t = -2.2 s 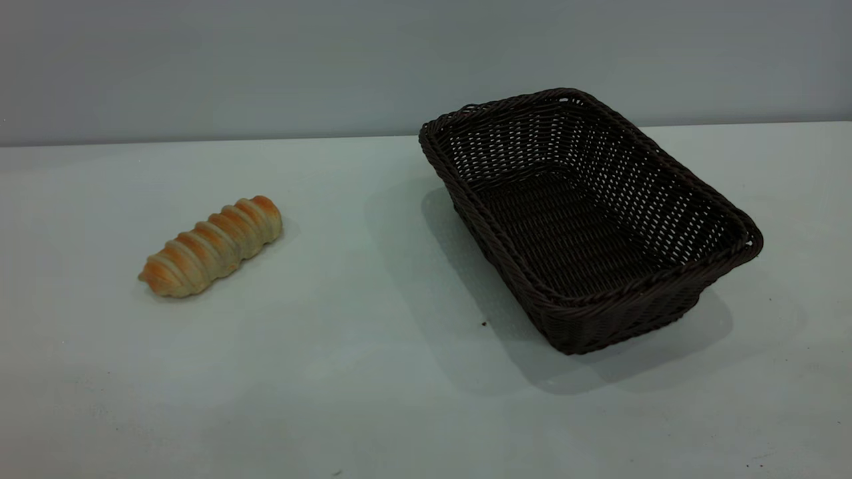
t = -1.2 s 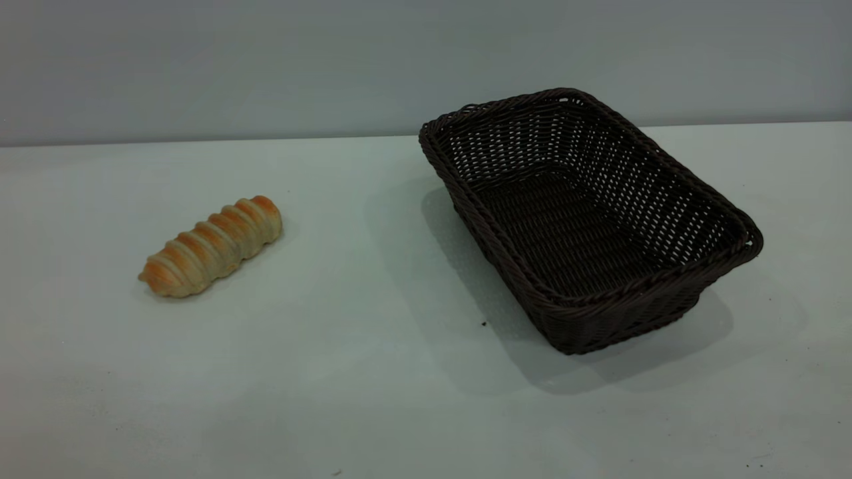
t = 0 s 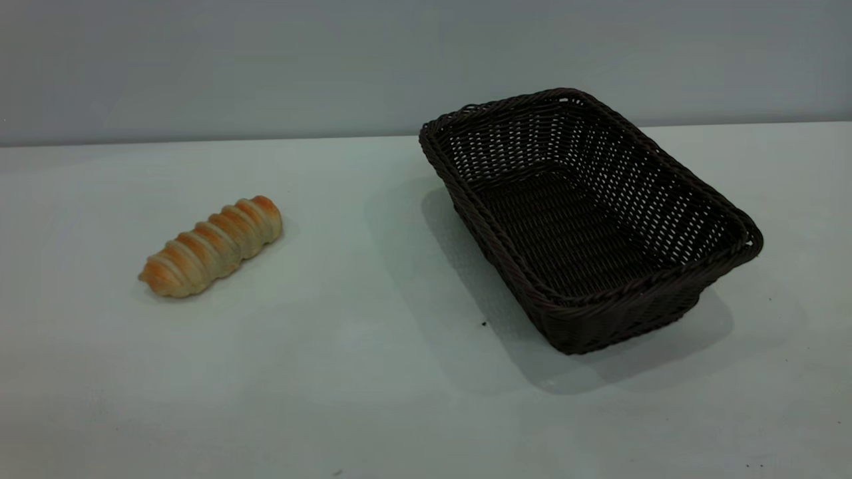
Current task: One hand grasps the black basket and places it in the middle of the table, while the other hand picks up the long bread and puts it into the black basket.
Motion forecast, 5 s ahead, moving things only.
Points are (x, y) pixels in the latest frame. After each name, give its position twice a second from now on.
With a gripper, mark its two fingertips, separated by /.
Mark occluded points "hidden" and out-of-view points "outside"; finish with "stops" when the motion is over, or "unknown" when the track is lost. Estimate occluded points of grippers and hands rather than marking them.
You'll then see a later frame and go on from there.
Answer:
black wicker basket: (587, 221) (587, 221) (587, 221) (587, 221) (587, 221) (585, 222) (566, 213) (507, 209) (424, 253) (416, 276) (419, 278)
robot's right gripper: outside outside (768, 166)/(815, 181) (710, 211)/(763, 246) (690, 228)/(736, 271) (675, 265)/(713, 307) (678, 281)/(691, 294) (663, 219)/(678, 226) (556, 232)/(569, 234) (573, 255)/(601, 256) (562, 148)/(602, 149)

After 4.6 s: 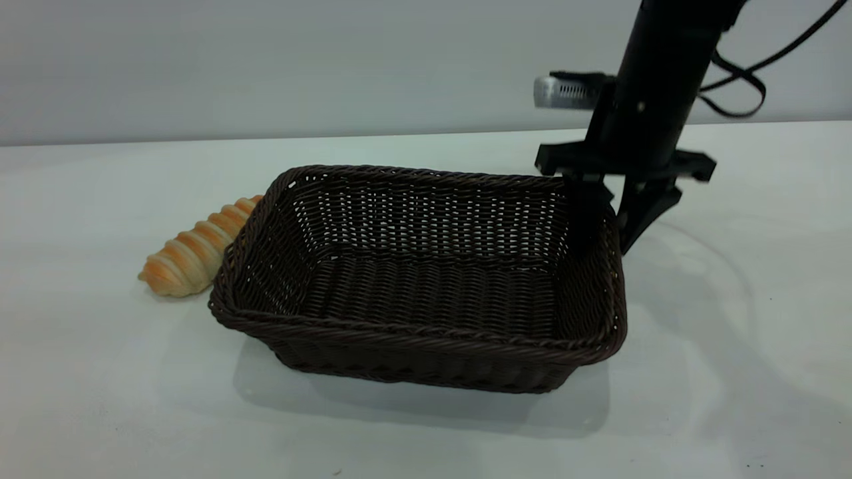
long ridged bread: (212, 246) (212, 246) (212, 246) (212, 246) (212, 246) (212, 246) (217, 162) (315, 153) (383, 271) (384, 303) (385, 305)
robot's left gripper: outside outside outside outside (112, 185)/(147, 205) (164, 246)/(192, 269) (160, 165)/(165, 168) (283, 152)/(286, 154) (351, 230)/(361, 241) (177, 0)/(227, 31) outside
robot's right gripper: (577, 249)/(612, 249) (559, 114)/(600, 114) outside outside outside outside outside outside outside outside outside

